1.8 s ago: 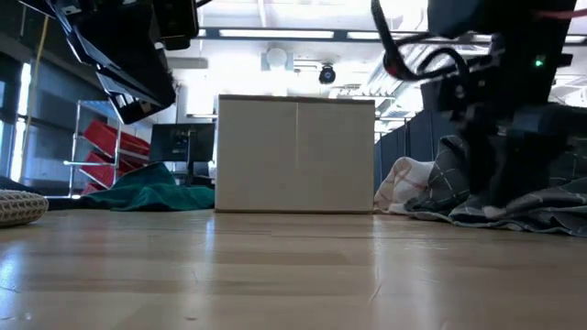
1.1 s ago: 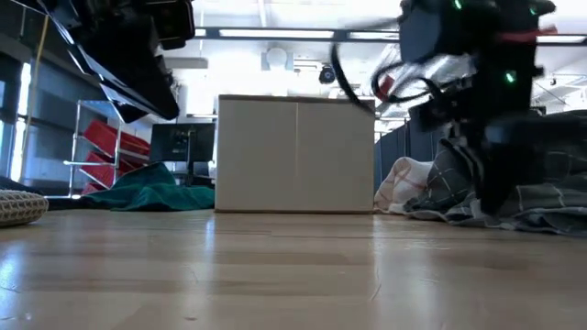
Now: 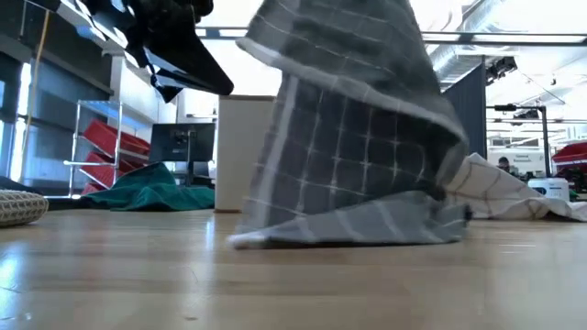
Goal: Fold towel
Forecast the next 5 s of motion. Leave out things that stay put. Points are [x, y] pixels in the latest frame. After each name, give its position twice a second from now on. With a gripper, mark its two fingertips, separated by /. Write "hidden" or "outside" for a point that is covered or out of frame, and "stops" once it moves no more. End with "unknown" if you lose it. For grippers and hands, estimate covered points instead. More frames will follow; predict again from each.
gray checkered towel: [354, 126] [353, 138] [353, 138] [353, 138] [353, 137] [340, 136] [295, 141] [294, 166] [293, 191] [293, 199] [293, 201]
left gripper: [168, 102]/[231, 92] [233, 74]/[239, 52] [258, 129]/[271, 120] [267, 144]/[279, 140] [283, 155]/[297, 150] [290, 140]/[298, 136] outside outside [0, 170]/[0, 170] stops

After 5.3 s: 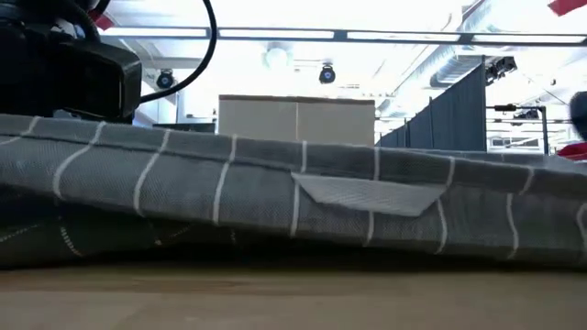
gray checkered towel: [293, 197] [272, 152] [278, 131] [280, 124] [280, 108] [393, 112] [354, 132] [316, 153] [303, 171] [321, 184] [323, 187]

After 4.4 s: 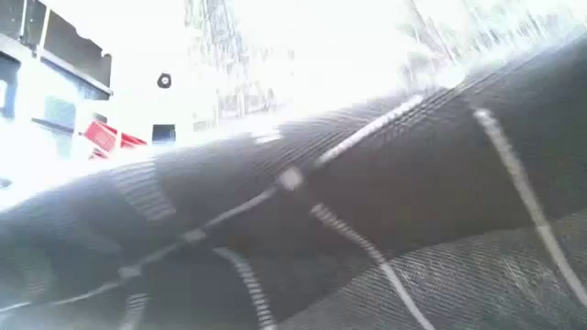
gray checkered towel: [321, 183] [323, 186] [324, 189] [326, 192] [314, 202] [303, 212] [299, 225] [300, 240] [301, 255] stops
left gripper: outside outside outside [154, 22]/[164, 18] outside outside outside outside [70, 240]/[86, 242] [96, 208]/[110, 210] [123, 176]/[133, 177]
right gripper: outside outside outside [585, 53]/[581, 49] outside outside outside outside [537, 120]/[531, 116] [530, 134]/[518, 132] [522, 148]/[505, 147]

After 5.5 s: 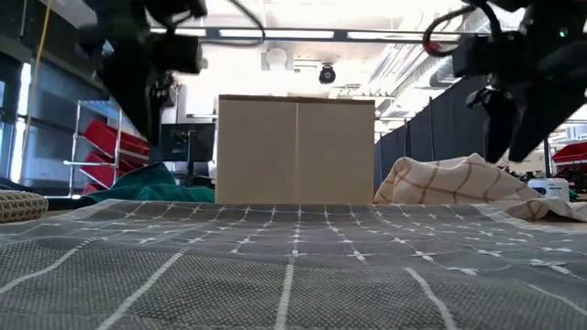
gray checkered towel: [301, 255] [301, 255] [298, 255] [296, 255] [297, 253] [299, 244] [307, 206] [318, 183] [315, 202] [312, 218] [312, 218]
left gripper: [150, 144]/[157, 145] [124, 204]/[136, 202] [110, 215]/[117, 214] [117, 215]/[125, 215] [120, 215]/[128, 215] [129, 203]/[137, 203] [159, 151]/[166, 150] [139, 127]/[147, 125] [85, 146]/[96, 141] [56, 163]/[69, 157] [129, 173]/[137, 171]
right gripper: [514, 161]/[492, 162] [493, 162]/[476, 165] [469, 165]/[455, 169] [457, 182]/[442, 182] [460, 203]/[448, 201] [462, 205]/[454, 201] [461, 135]/[453, 132] [504, 114]/[498, 110] [550, 142]/[547, 135] [577, 162]/[575, 153] [526, 147]/[518, 139]

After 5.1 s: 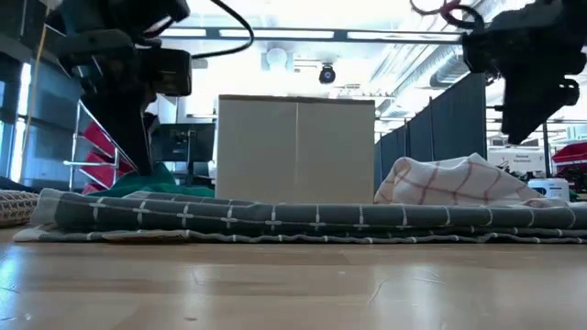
gray checkered towel: [312, 218] [312, 218] [312, 218] [347, 218] [372, 212] [360, 208] [340, 204] [320, 201] [316, 203] [316, 207] [313, 211]
left gripper: [143, 175]/[150, 174] [103, 181]/[115, 181] [45, 208]/[89, 205] [99, 210]/[129, 208] [144, 210]/[169, 207] [158, 211]/[180, 208] [167, 213]/[185, 208] [175, 214]/[190, 209] [187, 210]/[203, 205] [200, 205]/[218, 199] [198, 205]/[219, 199]
right gripper: [515, 144]/[506, 136] [578, 182]/[553, 171] [580, 212]/[538, 209] [580, 216]/[562, 213] [562, 171]/[553, 169] [475, 156]/[463, 147] [372, 150]/[356, 134] [269, 144]/[248, 121] [286, 154]/[268, 137] [332, 167]/[321, 159] [366, 181]/[358, 178]

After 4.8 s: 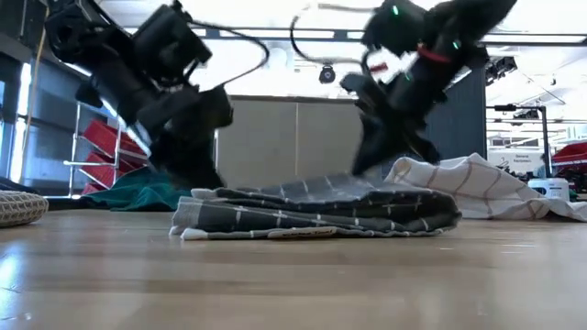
gray checkered towel: [316, 209] [307, 214] [305, 214] [304, 215] [304, 215] [302, 215] [298, 215] [170, 177] [73, 129] [30, 88] [5, 128]
left gripper: [208, 202]/[227, 196] [182, 209]/[207, 204] [194, 202]/[216, 196] [179, 151]/[217, 152] [239, 162]/[252, 149] [234, 197]/[251, 191] [227, 205]/[244, 202] [180, 122]/[192, 118] [108, 55]/[124, 53] outside [0, 78]/[0, 78]
right gripper: [360, 175]/[352, 173] [375, 189]/[368, 186] [345, 188]/[338, 184] [346, 139]/[339, 137] [382, 31]/[377, 29] [402, 33]/[396, 29] [402, 46]/[396, 41] [394, 55]/[389, 49] [388, 63]/[382, 58] [384, 71]/[378, 65] [385, 72]/[380, 67]

